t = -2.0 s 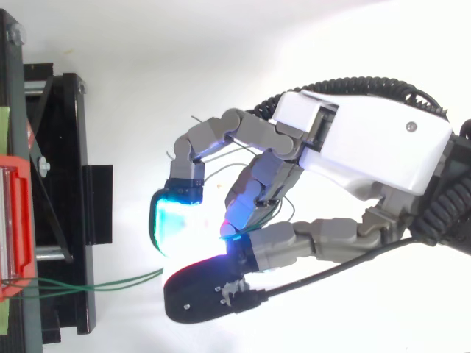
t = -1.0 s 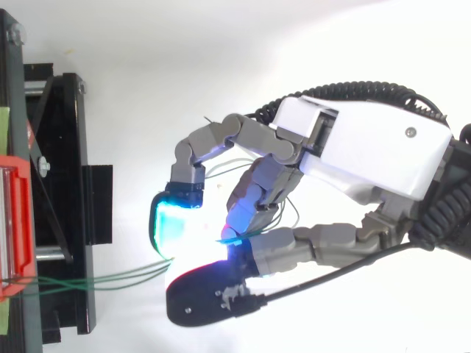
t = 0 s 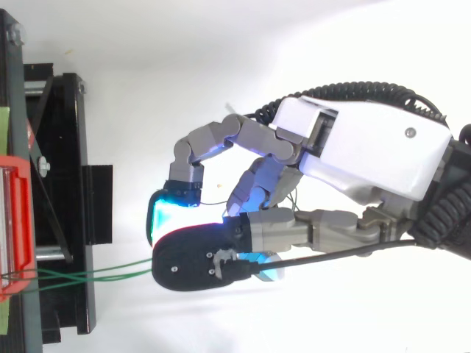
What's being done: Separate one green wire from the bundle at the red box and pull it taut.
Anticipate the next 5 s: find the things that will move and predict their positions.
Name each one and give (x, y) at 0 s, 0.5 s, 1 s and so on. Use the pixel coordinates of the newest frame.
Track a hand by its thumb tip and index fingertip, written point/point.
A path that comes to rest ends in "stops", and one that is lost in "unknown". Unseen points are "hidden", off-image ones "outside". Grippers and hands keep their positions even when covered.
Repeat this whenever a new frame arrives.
green wire: (206, 249) (208, 244) (207, 246) (206, 248) (207, 247) (207, 250) (207, 249) (208, 243) (208, 237) (207, 243) (207, 246)
green wire: (183, 263) (184, 259) (184, 260) (184, 264) (184, 266) (184, 268) (184, 270) (184, 269) (184, 270) stops
robot hand: (158, 250)/(171, 257) (169, 278)/(176, 261) (167, 267)/(177, 260) (156, 233)/(175, 258) (160, 255)/(177, 260) (158, 252)/(177, 261) (166, 276)/(178, 262) (167, 276)/(178, 262) (165, 272)/(177, 262) (170, 280)/(177, 263) (168, 278)/(174, 264)

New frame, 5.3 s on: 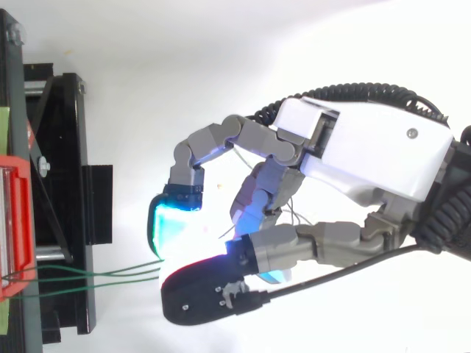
green wire: (206, 249) (206, 249) (206, 253) (209, 254) (212, 258) (212, 260) (211, 258) (210, 256) (210, 257) (210, 260) (209, 252)
green wire: (191, 261) (191, 261) (191, 264) (194, 263) (197, 269) (197, 270) (197, 272) (197, 273) (197, 272) (197, 274) (196, 261)
green wire: (184, 273) (184, 274) (184, 274) (186, 275) (188, 277) (188, 276) (188, 277) (188, 279) (188, 278) (188, 289) (187, 278)
robot hand: (166, 277)/(172, 264) (166, 275)/(174, 264) (158, 253)/(174, 263) (175, 276)/(184, 265) (185, 288)/(183, 268) (185, 290)/(176, 271) (184, 286)/(179, 270) (183, 282)/(183, 268) (183, 279)/(183, 268) (187, 289)/(179, 271) (178, 277)/(177, 272)

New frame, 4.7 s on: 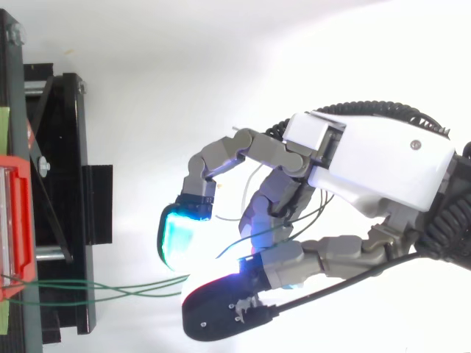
green wire: (210, 262) (208, 245) (208, 237) (207, 228) (204, 224) (201, 229) (200, 233) stops
green wire: (197, 274) (195, 252) (195, 246) (194, 238) (192, 231) (189, 240) (188, 240) (188, 240) (188, 240) stops
green wire: (188, 291) (186, 270) (186, 265) (185, 257) (183, 249) (181, 256) (180, 267) (180, 276) stops
robot hand: (188, 291)/(177, 272) (172, 268)/(177, 272) (172, 269)/(176, 273) (170, 260)/(176, 267) (167, 248)/(175, 258) (166, 256)/(171, 263) (169, 267)/(171, 268) (176, 283)/(173, 269) (176, 281)/(173, 269) (173, 273)/(173, 269) (164, 245)/(173, 267)

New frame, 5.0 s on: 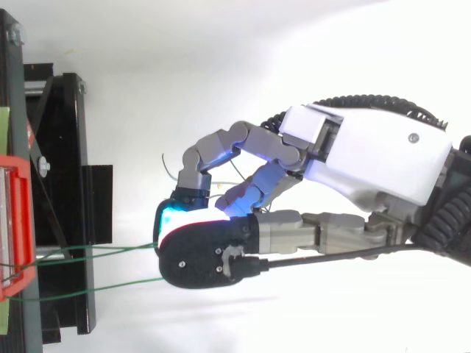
green wire: (188, 243) (189, 246) (190, 249) (190, 254) (190, 262) (190, 264) (190, 262) (191, 259) (191, 256) (191, 254) (191, 252)
robot hand: (164, 245)/(173, 267) (165, 250)/(174, 266) (167, 255)/(176, 266) (165, 252)/(176, 265) (168, 263)/(176, 265) (174, 272)/(180, 265) (172, 263)/(180, 264) (169, 249)/(179, 263) (168, 243)/(178, 261) (172, 250)/(179, 258) (177, 256)/(179, 255)

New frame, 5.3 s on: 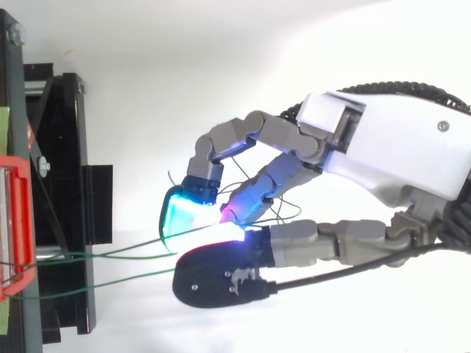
green wire: (202, 228) (203, 232) (203, 229) (205, 224) (206, 215) (206, 209) stops
green wire: (191, 250) (193, 255) (193, 256) (195, 261) (196, 247) (196, 242) (196, 238) stops
green wire: (183, 268) (184, 271) (184, 270) (186, 266) (187, 259) stops
robot hand: (180, 260)/(180, 254) (188, 274)/(183, 258) (187, 269)/(185, 257) (204, 274)/(193, 252) (195, 241)/(199, 241) (190, 224)/(199, 234) (193, 216)/(205, 228) (195, 220)/(207, 228) (195, 219)/(207, 227) stops

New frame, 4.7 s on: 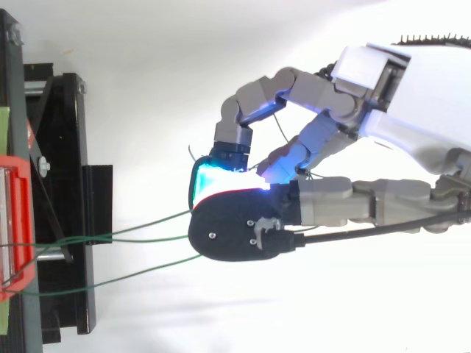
green wire: (208, 206) (208, 209) (208, 213) (205, 215) (206, 214) (200, 221) (178, 246) (157, 274) (159, 265) (187, 203) (215, 135)
green wire: (197, 235) (197, 237) (197, 242) (195, 244) (196, 239) (192, 240) (170, 263) (146, 292) (148, 278) (140, 222) (120, 170)
green wire: (188, 259) (188, 261) (188, 267) (143, 247) (102, 240) (100, 215) (99, 223) (88, 229) (93, 230) (97, 217) (88, 193)
robot hand: (195, 213)/(209, 226) (195, 217)/(209, 228) (194, 223)/(208, 233) (194, 226)/(202, 235) (197, 220)/(205, 231) (197, 223)/(203, 234) (170, 258)/(171, 268) (140, 297)/(137, 298) (155, 280)/(151, 280) (229, 198)/(218, 205) (304, 118)/(288, 126)

